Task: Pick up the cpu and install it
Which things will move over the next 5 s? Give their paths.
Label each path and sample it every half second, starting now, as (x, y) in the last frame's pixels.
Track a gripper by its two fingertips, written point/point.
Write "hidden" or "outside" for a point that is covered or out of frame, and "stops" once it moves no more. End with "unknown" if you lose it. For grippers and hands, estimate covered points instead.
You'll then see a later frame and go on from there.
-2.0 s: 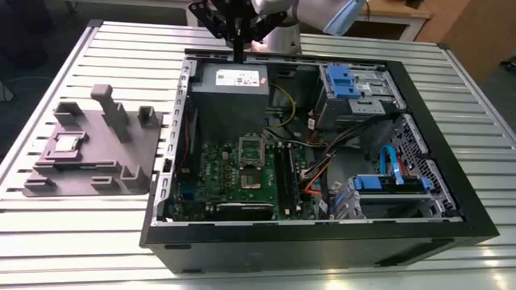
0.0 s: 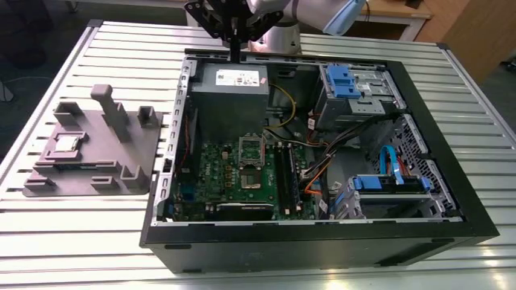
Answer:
gripper: (237, 62)/(236, 62) (230, 62)/(230, 62) (230, 62)/(229, 62) (228, 62)/(228, 62) (228, 62)/(228, 62) (228, 62)/(227, 62) (225, 62)/(224, 62) (222, 62)/(222, 62) (221, 63)/(221, 63) (217, 63)/(217, 63) (213, 63)/(212, 63)

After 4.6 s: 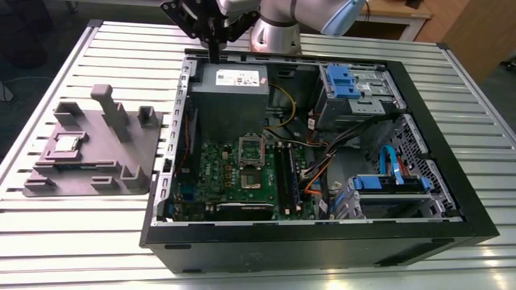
gripper: (216, 63)/(216, 63) (212, 63)/(211, 63) (207, 63)/(207, 63) (207, 63)/(206, 63) (206, 63)/(206, 63) (205, 63)/(205, 63) stops

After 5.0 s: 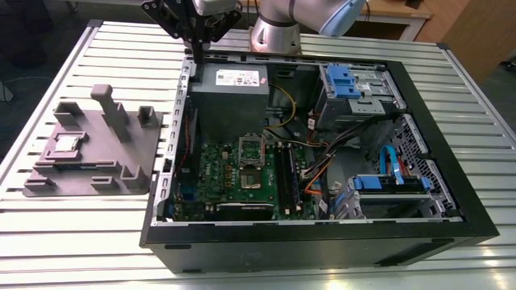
gripper: (201, 63)/(201, 63) (200, 63)/(199, 63) (199, 63)/(198, 63) (198, 64)/(197, 64) (197, 64)/(197, 64) (196, 64)/(196, 64) (195, 64)/(195, 64) (194, 64)/(194, 64) (193, 64)/(192, 64) stops

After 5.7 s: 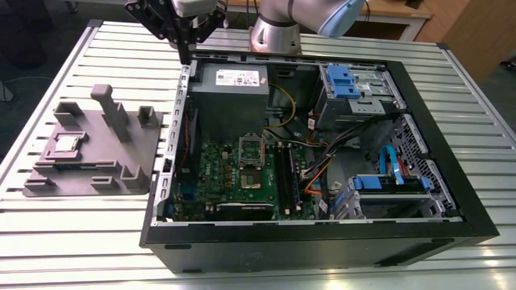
gripper: (188, 64)/(188, 64) (187, 64)/(187, 64) (186, 64)/(186, 64) (185, 64)/(185, 64) (184, 65)/(184, 64) (183, 65)/(183, 65) (182, 65)/(182, 65) stops

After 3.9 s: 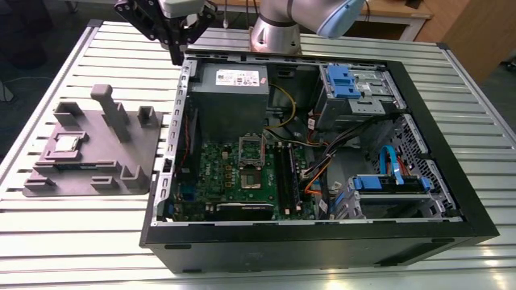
gripper: (180, 65)/(180, 65) (179, 65)/(179, 65) (178, 65)/(178, 65) (177, 65)/(177, 65) (176, 65)/(176, 65) (175, 65)/(174, 65) (173, 65)/(173, 65) (171, 65)/(171, 65) (169, 65)/(168, 65) (166, 65)/(166, 65) (163, 65)/(163, 65)

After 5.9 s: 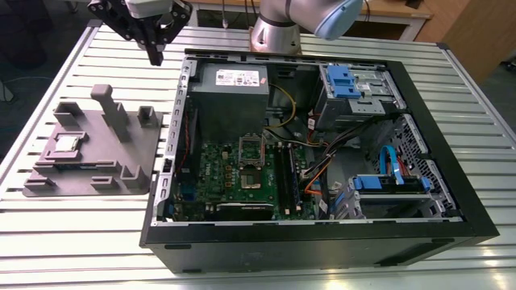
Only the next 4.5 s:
gripper: (159, 65)/(159, 65) (157, 65)/(157, 65) (155, 65)/(154, 65) (153, 65)/(153, 65) (153, 65)/(153, 65) (152, 65)/(152, 65) (149, 65)/(149, 65) (140, 65)/(140, 65) (132, 65)/(132, 64) (125, 64)/(124, 64)

